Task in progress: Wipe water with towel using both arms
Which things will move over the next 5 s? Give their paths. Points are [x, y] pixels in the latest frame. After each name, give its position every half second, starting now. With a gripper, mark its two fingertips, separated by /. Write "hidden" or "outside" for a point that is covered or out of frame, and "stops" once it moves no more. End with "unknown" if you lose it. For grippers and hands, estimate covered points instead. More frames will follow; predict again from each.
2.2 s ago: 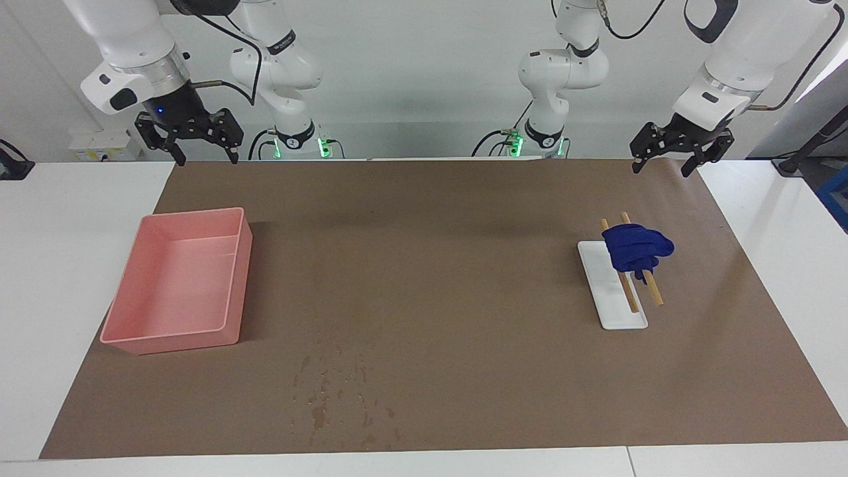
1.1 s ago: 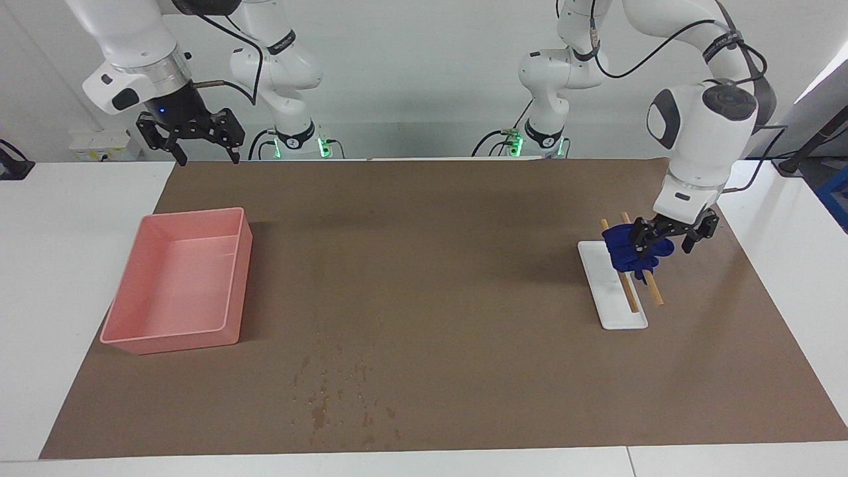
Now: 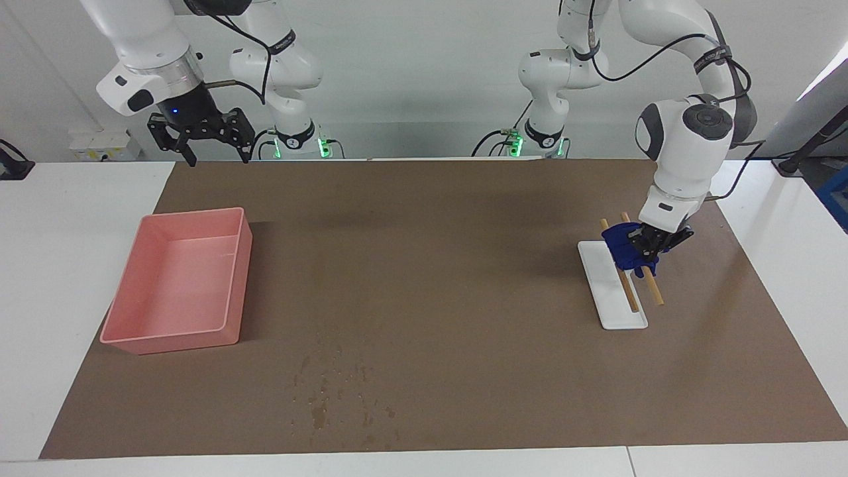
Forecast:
blue towel: [631, 248] [633, 244] [623, 239] [562, 227] [506, 219] [449, 211] [407, 195] [386, 186] [385, 184] [382, 183] [358, 189]
robot's left gripper: [650, 259]/[651, 259] [656, 247]/[657, 247] [641, 225]/[642, 225] [583, 215]/[583, 214] [523, 204]/[523, 204] [468, 195]/[468, 194] [424, 179]/[424, 179] [384, 159]/[385, 159] [383, 154]/[383, 154] [388, 160]/[392, 150] [467, 209]/[465, 190]
robot's right gripper: [195, 162]/[244, 159] [196, 163]/[245, 160] [213, 161]/[260, 161] [239, 158]/[282, 160] [286, 160]/[316, 168] [344, 165]/[358, 180] [364, 172]/[368, 191] [383, 176]/[386, 195] [388, 187]/[389, 195] [389, 187]/[392, 190] [368, 184]/[373, 185]

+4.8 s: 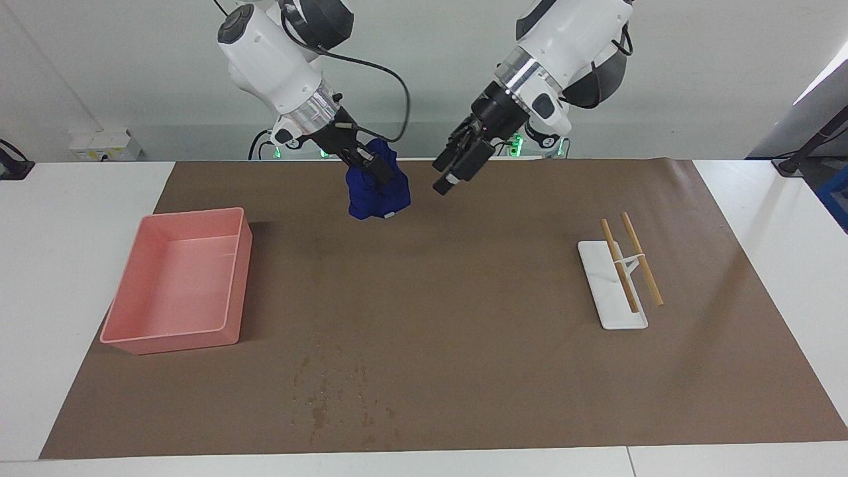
blue towel: [378, 182] [326, 202] [317, 218] [317, 244] [318, 256] [313, 268] [309, 282] [307, 289] [309, 289] [317, 272] [334, 246]
robot's left gripper: [440, 190]/[437, 170] [484, 222]/[499, 208] [523, 210]/[559, 200] [558, 195]/[601, 192] [563, 191]/[607, 189] [599, 185]/[644, 185] [607, 179]/[651, 179] stops
robot's right gripper: [381, 185]/[385, 187] [328, 194]/[335, 194] [316, 210]/[323, 209] [313, 239]/[319, 237] [317, 252]/[323, 251] [312, 267]/[317, 265] [302, 285]/[308, 282] [296, 292]/[302, 289] [304, 286]/[308, 285] [316, 267]/[320, 266] [338, 236]/[340, 235]

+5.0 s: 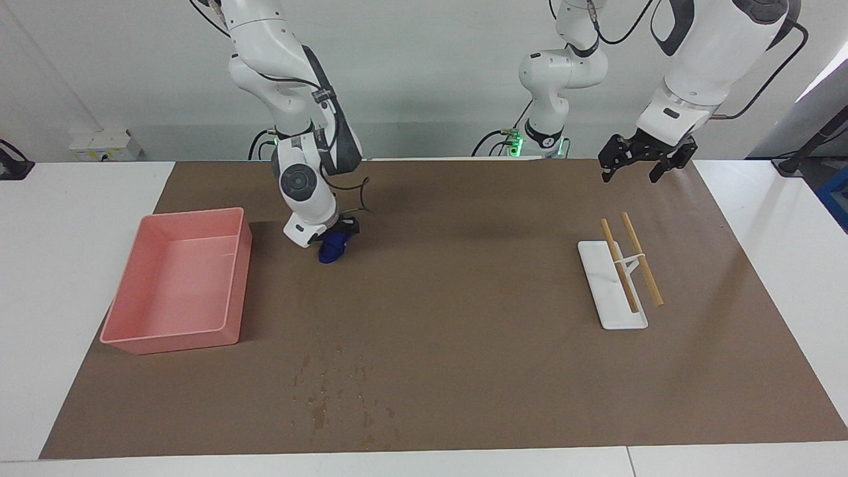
blue towel: [334, 245] [332, 253] [310, 276] [311, 291] [343, 294] [341, 294] [326, 285] [322, 269] [313, 252] [275, 224] [236, 197]
robot's right gripper: [336, 237]/[338, 237] [328, 252]/[330, 252] [301, 282]/[303, 282] [308, 299]/[310, 298] [344, 300]/[345, 300] [335, 303]/[336, 302] [311, 293]/[312, 293] [315, 262]/[316, 262] [320, 246]/[321, 245] [307, 218]/[309, 218] [239, 190]/[240, 189]

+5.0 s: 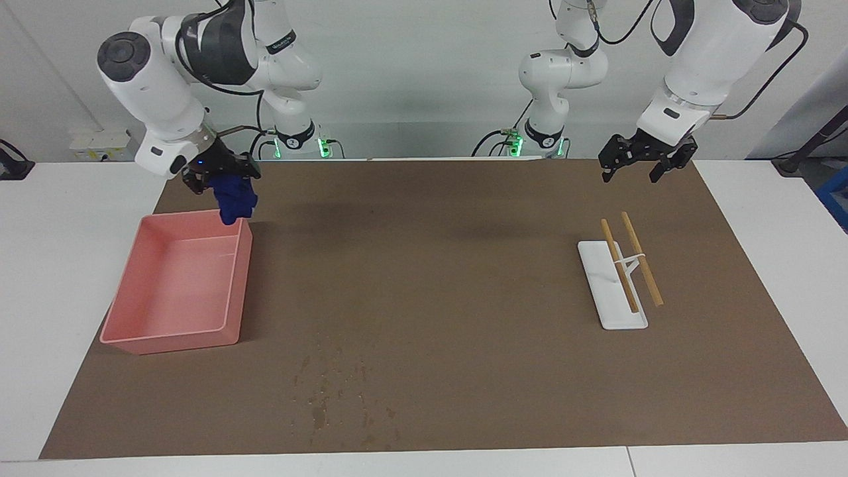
blue towel: [235, 196] [192, 221] [172, 247] [167, 261] [183, 280] stops
robot's right gripper: [236, 190]/[237, 190] [188, 218]/[190, 217] [168, 244]/[170, 244] [159, 256]/[171, 252] [136, 259]/[180, 244] [159, 243]/[206, 231] [199, 218]/[244, 212] [194, 204]/[241, 198] [199, 206]/[246, 199] [202, 205]/[250, 197] [191, 208]/[241, 200]

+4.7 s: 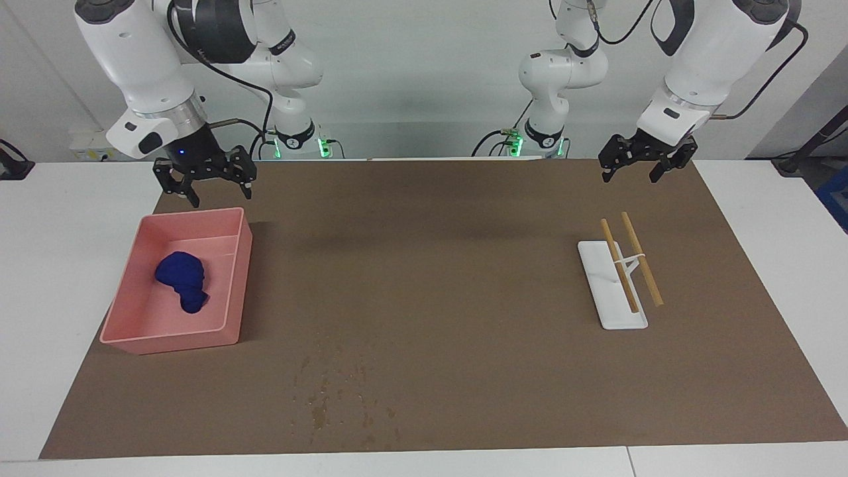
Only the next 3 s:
robot's right gripper: [198, 204]/[247, 196] [191, 211]/[240, 204] stops

